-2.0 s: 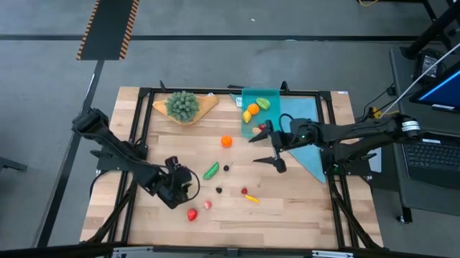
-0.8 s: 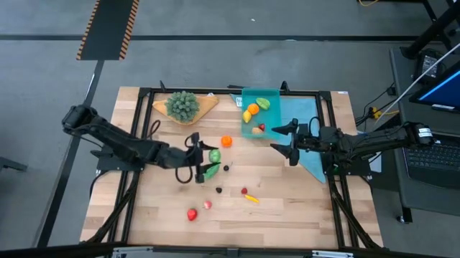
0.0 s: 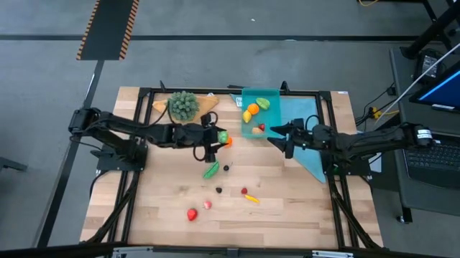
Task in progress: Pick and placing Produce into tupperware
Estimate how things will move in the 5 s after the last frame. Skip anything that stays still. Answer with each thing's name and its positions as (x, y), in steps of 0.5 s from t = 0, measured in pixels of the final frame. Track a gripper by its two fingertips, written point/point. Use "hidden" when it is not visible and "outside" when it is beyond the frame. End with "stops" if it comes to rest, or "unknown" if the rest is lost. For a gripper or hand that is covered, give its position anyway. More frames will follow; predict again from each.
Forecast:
round green toy cabbage: (222, 137) hidden hidden hidden (237, 131) (237, 131) (237, 131) (237, 130) (243, 122) (255, 114) (262, 115)
robot's left gripper: (227, 132)/(228, 143) (236, 133)/(236, 144) (239, 128)/(238, 139) (239, 127)/(239, 138) (239, 126)/(239, 137) (239, 126)/(239, 137) (239, 125)/(239, 138) (232, 123)/(231, 136) (217, 122)/(218, 135) (205, 124)/(207, 137) (202, 126)/(204, 139)
robot's right gripper: (267, 138)/(270, 129) (254, 135)/(258, 126) (241, 136)/(246, 127) (237, 136)/(240, 127) (230, 136)/(233, 128) (230, 135)/(232, 129) (230, 136)/(231, 131) (231, 133)/(232, 128) (237, 125)/(239, 120) (249, 116)/(251, 110) (257, 115)/(260, 109)

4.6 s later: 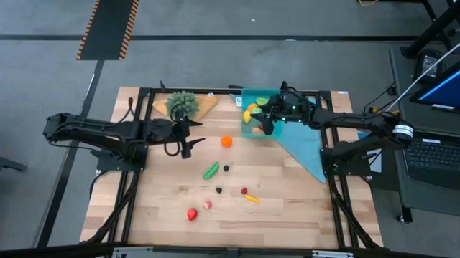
round green toy cabbage: (257, 113) (263, 115) (269, 118) (268, 117) (264, 118) (262, 117) (259, 119) (257, 120) stops
small dark red strawberry: (262, 127) (262, 127) (262, 127) (262, 127) hidden hidden hidden hidden (271, 129) stops
robot's left gripper: (203, 125)/(205, 138) (202, 126)/(204, 139) (202, 125)/(205, 138) (203, 125)/(205, 138) (203, 127)/(205, 140) (203, 130)/(205, 143) (203, 130)/(205, 143) (203, 130)/(205, 143) (203, 130)/(205, 143) (203, 130)/(205, 144) (200, 134)/(201, 148)
robot's right gripper: (251, 115)/(254, 109) (258, 116)/(261, 110) (264, 121)/(268, 116) (264, 121)/(268, 115) (259, 122)/(263, 116) (257, 121)/(261, 116) (254, 124)/(258, 119) (253, 124)/(259, 116) (253, 121)/(258, 113) (257, 114)/(262, 104) (267, 134)/(269, 123)

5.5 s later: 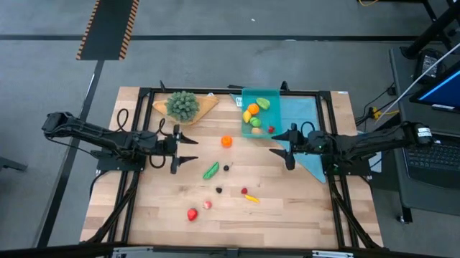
green toy pea pod: (211, 171) (211, 171) (211, 171) (211, 171) hidden hidden hidden hidden hidden hidden (212, 143)
robot's left gripper: (199, 144)/(198, 157) (198, 148)/(198, 160) (199, 147)/(199, 159) (209, 149)/(211, 161) (211, 161)/(216, 171) (208, 166)/(214, 176) (207, 169)/(213, 178) (207, 171)/(212, 178) (207, 171)/(211, 177) (206, 162)/(208, 167) (208, 144)/(210, 150)

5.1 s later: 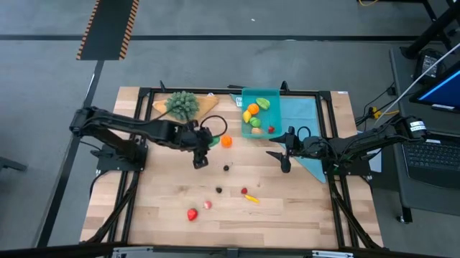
green toy pea pod: (212, 143) (204, 135) (203, 131) (203, 136) (204, 141) (213, 143) (223, 144) (228, 146) stops
robot's left gripper: (207, 143)/(209, 149) (200, 137)/(201, 143) (199, 130)/(201, 137) (201, 135)/(202, 141) (206, 141)/(206, 148) (216, 143)/(214, 150) (227, 144)/(225, 151) stops
robot's right gripper: (266, 152)/(269, 141) (266, 152)/(269, 140) (266, 152)/(268, 140) (266, 151)/(268, 140) (262, 148)/(264, 136) (253, 150)/(254, 137) (237, 150)/(237, 137) (226, 153)/(225, 139) (224, 153)/(223, 143) stops

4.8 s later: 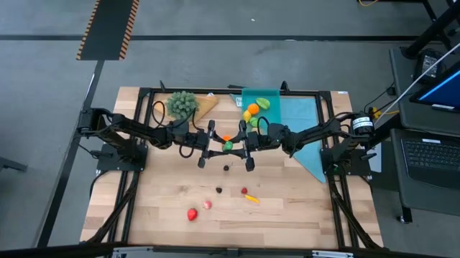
green toy pea pod: (228, 146) (228, 145) (229, 140) (233, 131) (248, 124) (264, 117) (268, 112) (271, 109) (271, 107) (267, 109) hidden
robot's left gripper: (230, 145)/(228, 153) (230, 144)/(228, 153) (226, 141)/(224, 150) (222, 138)/(221, 147) (220, 130)/(219, 138) (211, 123)/(210, 132) (208, 126)/(208, 135) stops
robot's right gripper: (224, 151)/(223, 145) (224, 150)/(223, 143) (225, 145)/(224, 139) (226, 136)/(225, 130) (245, 128)/(244, 122) (259, 121)/(261, 116) (260, 114)/(263, 109) (267, 111)/(271, 108) (267, 111)/(271, 108) (264, 115)/(268, 112) (263, 118)/(267, 115)

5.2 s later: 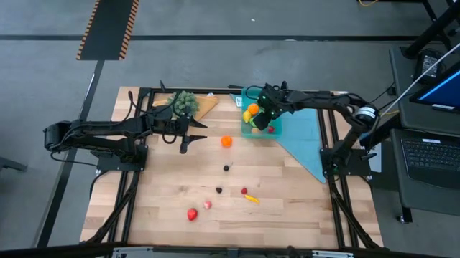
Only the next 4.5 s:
robot's left gripper: (207, 128)/(207, 137) (207, 128)/(207, 137) (207, 129)/(207, 137) (207, 129)/(207, 137) (205, 128)/(204, 137) (200, 138)/(198, 148) (200, 140)/(198, 150) stops
robot's right gripper: (261, 120)/(264, 117) (258, 121)/(262, 118) (258, 122)/(262, 117) (256, 120)/(261, 115) (252, 118)/(255, 110) (252, 139)/(254, 129) (256, 149)/(256, 139) (256, 149)/(256, 139) (263, 165)/(263, 155) (261, 184)/(262, 174)

